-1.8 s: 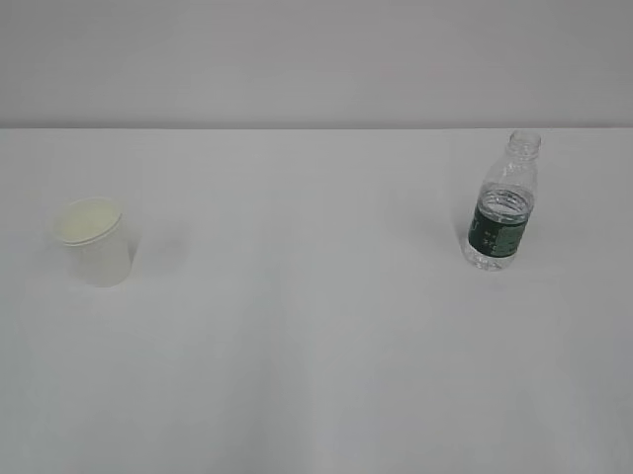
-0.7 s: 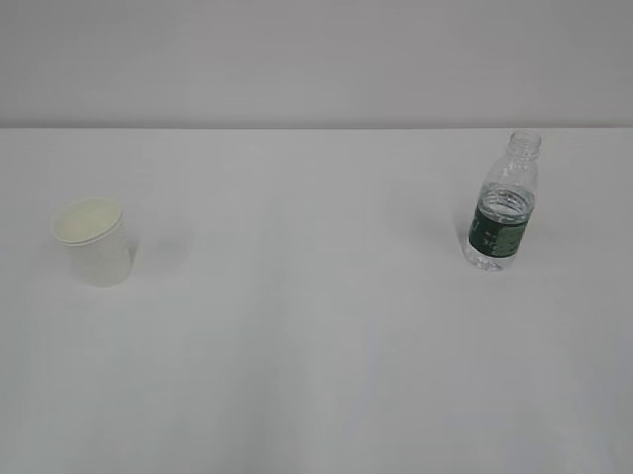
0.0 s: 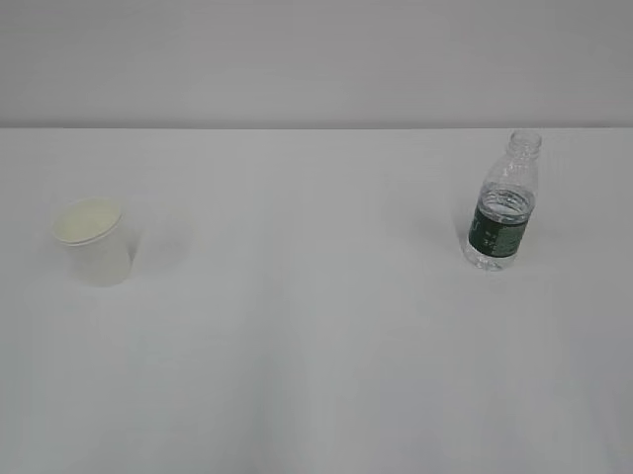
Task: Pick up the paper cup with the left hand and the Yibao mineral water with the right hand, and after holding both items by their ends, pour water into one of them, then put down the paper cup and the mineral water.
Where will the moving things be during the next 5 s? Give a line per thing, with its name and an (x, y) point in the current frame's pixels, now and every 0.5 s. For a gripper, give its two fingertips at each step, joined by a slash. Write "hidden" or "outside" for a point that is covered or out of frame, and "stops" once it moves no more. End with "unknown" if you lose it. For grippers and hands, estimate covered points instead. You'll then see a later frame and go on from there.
robot's left gripper: outside outside outside outside outside outside/(25, 278) (6, 271)/(66, 272) outside/(43, 293) outside/(39, 287) outside/(46, 284) (35, 283)/(87, 290)
robot's right gripper: outside outside outside outside outside outside (608, 285)/outside (569, 270)/outside (530, 294)/(584, 285) (515, 309)/(567, 301) (507, 282)/(558, 273)

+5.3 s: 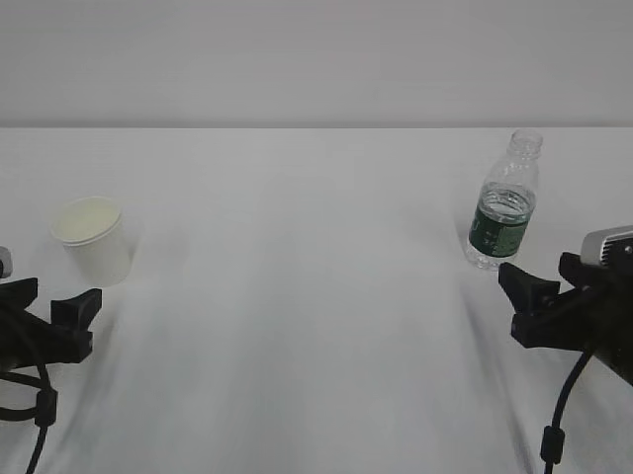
white paper cup: (94, 242) (94, 242) (94, 242) (94, 242) (94, 242) (94, 241) (95, 239) (93, 238) (91, 236) (107, 235) (111, 236)
robot's left gripper: (40, 291)/(92, 298) (43, 302)/(94, 310) (57, 302)/(109, 312) (60, 282)/(113, 290) (52, 273)/(104, 278) (61, 269)/(111, 274) (71, 251)/(119, 256) (72, 238)/(120, 242) (77, 241)/(118, 245) (98, 242)/(134, 248) (101, 242)/(136, 249)
robot's right gripper: (506, 275)/(557, 265) (505, 271)/(557, 262) (501, 275)/(551, 266) (490, 258)/(544, 248) (479, 259)/(530, 251) (481, 255)/(533, 249) (481, 254)/(533, 247) (481, 254)/(533, 247) (482, 254)/(533, 247) (485, 234)/(537, 227) (475, 247)/(524, 240)

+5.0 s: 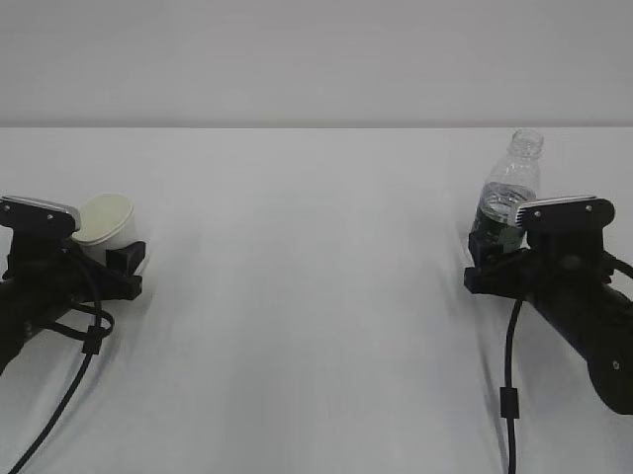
white paper cup: (111, 236) (111, 236) (115, 238) (124, 240) (139, 240) (167, 242) (212, 250) (261, 254) (304, 255) (321, 258) (328, 267)
clear water bottle with green label: (505, 202) (500, 199) (500, 199) (495, 198) (484, 196) (465, 173) (452, 170) (442, 167) (435, 170) (430, 184) (427, 195)
robot's left gripper: (101, 242)/(136, 249) (102, 242)/(137, 249) (107, 242)/(141, 250) (116, 246)/(149, 255) (136, 241)/(167, 252) (165, 240)/(192, 253) (199, 248)/(219, 265) (278, 250)/(294, 276) (307, 244)/(321, 275) (325, 257)/(339, 290) (325, 261)/(339, 294)
robot's right gripper: (476, 244)/(526, 237) (469, 239)/(518, 233) (465, 225)/(513, 221) (465, 233)/(507, 228) (452, 236)/(492, 228) (437, 215)/(475, 199) (430, 217)/(465, 193) (427, 221)/(459, 190) (426, 229)/(453, 192) (428, 231)/(448, 188) (431, 234)/(444, 187)

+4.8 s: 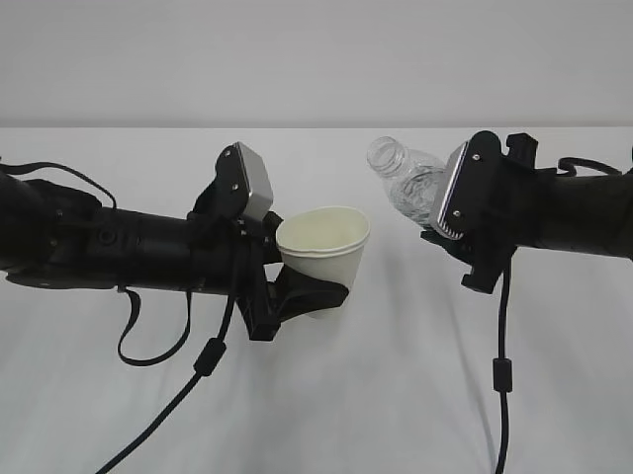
white paper cup: (322, 259) (336, 274) (342, 271) (344, 273) (348, 283) stops
clear water bottle with green label: (428, 192) (425, 196) (422, 190) (422, 191) (422, 188) (418, 185) (416, 182) (413, 174) stops
robot's left gripper: (325, 257)/(339, 290) (343, 277)/(356, 312) (344, 268)/(358, 302) (347, 267)/(361, 301) (352, 282)/(364, 317) (349, 281)/(361, 317) (349, 276)/(362, 310) stops
robot's right gripper: (430, 234)/(445, 188) (433, 234)/(442, 186) (431, 218)/(436, 168) (430, 212)/(431, 162) (435, 205)/(434, 155) (432, 198)/(429, 148) (431, 189)/(427, 140) (431, 181)/(426, 133) (431, 178)/(422, 130) (430, 174)/(420, 127) (430, 170)/(420, 124)

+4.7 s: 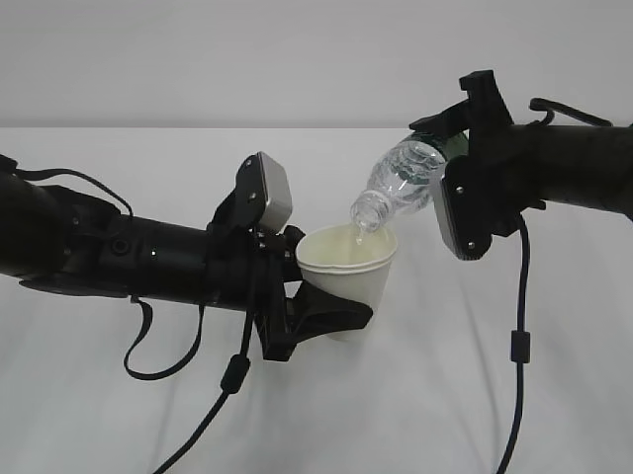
white paper cup: (346, 279) (346, 279) (346, 279) (346, 279) (346, 279) (346, 279) (345, 277) (340, 265) (328, 245) (285, 221) (224, 196)
clear water bottle with green label: (412, 173) (412, 170) (411, 168) (411, 168) (411, 169) (412, 167) (411, 162) (413, 149) (421, 108) (436, 78) (466, 93)
robot's left gripper: (349, 277)/(362, 310) (350, 276)/(363, 310) (350, 276)/(363, 310) (350, 276)/(363, 310) (350, 276)/(363, 310) (350, 276)/(363, 310) (350, 277)/(362, 310) (343, 265)/(358, 295) (331, 244)/(350, 271) (281, 218)/(302, 238) (222, 195)/(245, 210)
robot's right gripper: (431, 174)/(420, 128) (430, 169)/(419, 123) (431, 166)/(419, 121) (431, 166)/(418, 121) (432, 167)/(418, 122) (432, 165)/(419, 120) (433, 164)/(421, 117) (431, 164)/(425, 115) (424, 150)/(439, 100) (425, 134)/(456, 96) (444, 161)/(484, 137)

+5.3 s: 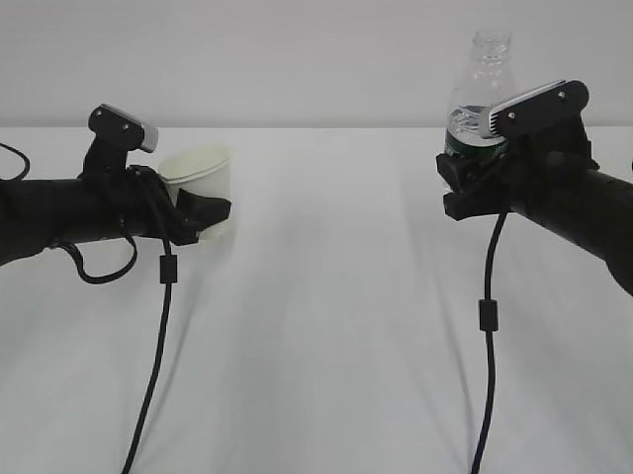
white paper cup: (198, 192) (163, 176) (147, 189) (139, 200) (136, 205) (137, 208) (139, 213) stops
clear water bottle with green label: (479, 113) (489, 136) (493, 169) (500, 187) (500, 185) stops
robot's left gripper: (194, 193)/(218, 205) (152, 187)/(180, 195) (140, 199)/(169, 205) (135, 209)/(164, 214) (131, 210)/(161, 215) (132, 222)/(161, 227) (131, 221)/(163, 226) (128, 231)/(166, 237) (121, 242)/(160, 249) (91, 250)/(134, 256) (54, 201)/(101, 208)
robot's right gripper: (448, 164)/(489, 146) (456, 177)/(498, 164) (460, 206)/(501, 195) (473, 224)/(514, 216) (471, 211)/(510, 204) (470, 214)/(508, 207) (469, 214)/(509, 207) (470, 228)/(516, 220) (482, 226)/(530, 218) (503, 236)/(556, 226) (540, 197)/(602, 185)

